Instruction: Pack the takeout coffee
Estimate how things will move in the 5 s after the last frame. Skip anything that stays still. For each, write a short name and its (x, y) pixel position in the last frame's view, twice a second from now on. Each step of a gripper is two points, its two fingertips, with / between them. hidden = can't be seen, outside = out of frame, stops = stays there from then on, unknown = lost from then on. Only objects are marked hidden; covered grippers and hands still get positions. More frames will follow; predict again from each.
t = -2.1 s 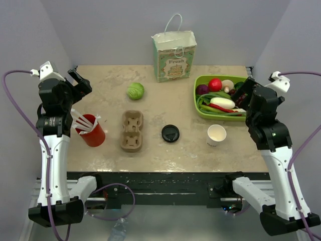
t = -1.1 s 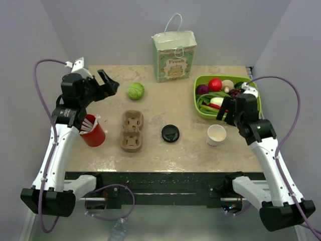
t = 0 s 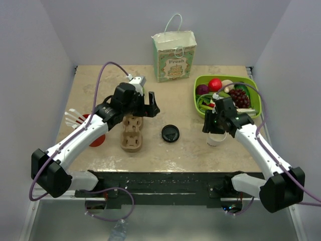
white paper cup: (216, 136) (208, 138) (191, 143) (180, 145) stops
black cup lid: (171, 133) (171, 133) (171, 133) (171, 133) (171, 133) (171, 133) (171, 133) (171, 133) (170, 133) (169, 131) (168, 127)
robot's left gripper: (143, 109)/(159, 110) (141, 108)/(158, 110) (140, 109)/(156, 110) (139, 111)/(156, 113) (140, 111)/(156, 112) (141, 111)/(157, 113) (141, 112)/(158, 114) (142, 112)/(158, 114) (142, 113)/(158, 114) (143, 113)/(159, 115) (148, 116)/(163, 118)
robot's right gripper: (203, 130)/(210, 131) (207, 133)/(207, 133) (179, 145)/(179, 145) (166, 145)/(175, 142) (173, 115)/(186, 113) (177, 127)/(183, 124) (175, 127)/(180, 125) (174, 128)/(178, 125) (175, 128)/(175, 128) (175, 127)/(175, 127) (174, 125)/(174, 125)

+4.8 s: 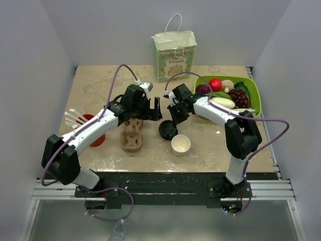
black cup lid: (168, 129) (168, 122) (166, 116) (167, 115) (167, 114) (159, 108) (157, 109) (157, 110) (157, 109) (160, 108) (168, 114)
robot's left gripper: (146, 115)/(162, 117) (149, 115)/(164, 117) (157, 112)/(167, 113) (163, 113)/(166, 114) (165, 113)/(166, 113) (152, 107)/(153, 107) (154, 111)/(155, 109) (154, 113)/(155, 111) (154, 112)/(155, 110) (147, 109)/(157, 100) (125, 93)/(138, 90)
robot's right gripper: (174, 124)/(174, 124) (175, 118)/(175, 118) (174, 111)/(174, 111) (175, 110)/(175, 110) (174, 109)/(180, 104) (174, 113)/(179, 91) (163, 125)/(160, 106) (161, 122)/(159, 107) (157, 113)/(157, 111) (159, 112)/(159, 110) (166, 118)/(168, 116)

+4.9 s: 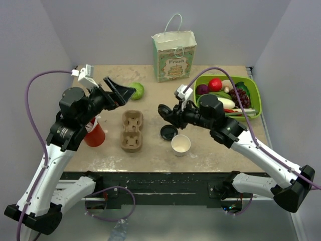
black cup lid: (166, 112) (184, 125) (184, 140) (184, 141) (185, 141) (185, 141) (184, 142) (184, 143) (181, 144) stops
robot's left gripper: (123, 93)/(136, 89) (154, 117)/(165, 117) (161, 133)/(171, 134) (162, 135)/(173, 136) (165, 138)/(175, 139) (168, 139)/(179, 141) (170, 141)/(180, 143) (171, 141)/(182, 142) (172, 142)/(182, 143) (169, 145)/(180, 145) (169, 147)/(177, 146)
robot's right gripper: (165, 117)/(166, 115) (181, 125)/(183, 125) (181, 140)/(183, 140) (180, 140)/(182, 140) (181, 140)/(187, 140) (185, 137)/(191, 137) (186, 138)/(192, 138) (186, 139)/(192, 139) (184, 141)/(190, 141) stops

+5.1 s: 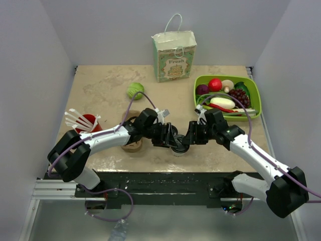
robot's left gripper: (169, 146)/(177, 146) (172, 145)/(177, 144) (168, 141)/(180, 140) (170, 134)/(182, 133) (173, 137)/(179, 137) (173, 137)/(178, 136) (173, 139)/(180, 139) (172, 137)/(183, 138) (163, 126)/(178, 128) (130, 124)/(148, 122) (130, 117)/(142, 116)
robot's right gripper: (183, 142)/(189, 142) (184, 141)/(190, 141) (184, 136)/(195, 135) (183, 132)/(193, 132) (182, 136)/(190, 136) (182, 136)/(187, 136) (184, 137)/(189, 137) (186, 137)/(194, 137) (186, 137)/(197, 136) (194, 120)/(211, 120) (200, 117)/(218, 118)

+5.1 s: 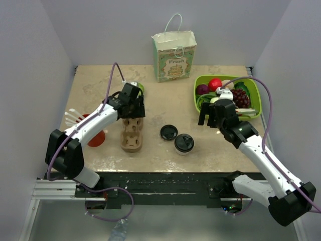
brown cardboard cup carrier: (132, 131) (132, 131) (132, 130) (131, 129) (128, 119) (146, 100) (169, 102) (173, 108) (173, 112) stops
robot's left gripper: (132, 116)/(143, 115) (135, 118)/(142, 117) (139, 119)/(141, 119) (138, 118)/(139, 118) (133, 104)/(134, 104) (160, 78)/(161, 79) (182, 94)/(183, 95) (184, 106)/(184, 107) (180, 105)/(186, 117) (119, 81)/(138, 80) (115, 112)/(132, 109)
robot's right gripper: (200, 117)/(219, 118) (201, 117)/(220, 118) (202, 118)/(221, 118) (203, 118)/(221, 119) (203, 118)/(222, 118) (208, 113)/(227, 116) (210, 112)/(229, 115) (209, 113)/(229, 116) (209, 112)/(229, 114) (187, 108)/(204, 103) (182, 119)/(188, 106)

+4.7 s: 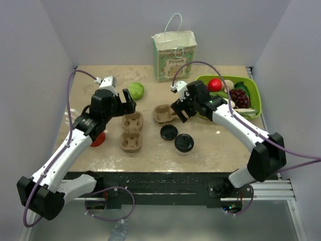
brown cardboard cup carrier: (174, 112) (174, 112) (174, 111) (172, 101) (197, 72) (212, 65) (214, 67) (215, 67) (218, 66) (211, 67) (190, 60)
green printed paper bag: (174, 56) (174, 56) (174, 56) (174, 56) (174, 56) (174, 56) (174, 56) (174, 57) (172, 62) (173, 86) (174, 96)
robot's left gripper: (118, 105)/(135, 103) (115, 111)/(132, 109) (115, 112)/(132, 110) (116, 102)/(134, 100) (128, 51)/(146, 47) (143, 49)/(157, 44) (150, 46)/(156, 44) (157, 47)/(157, 47) (156, 53)/(156, 53) (155, 72)/(155, 72) (154, 81)/(154, 81)
robot's right gripper: (180, 116)/(191, 105) (182, 119)/(185, 108) (182, 123)/(182, 118) (180, 115)/(180, 115) (194, 89)/(195, 89) (207, 85)/(207, 85) (206, 86)/(206, 86) (207, 86)/(207, 86) (209, 86)/(209, 85) (204, 87)/(205, 87) (189, 80)/(189, 80)

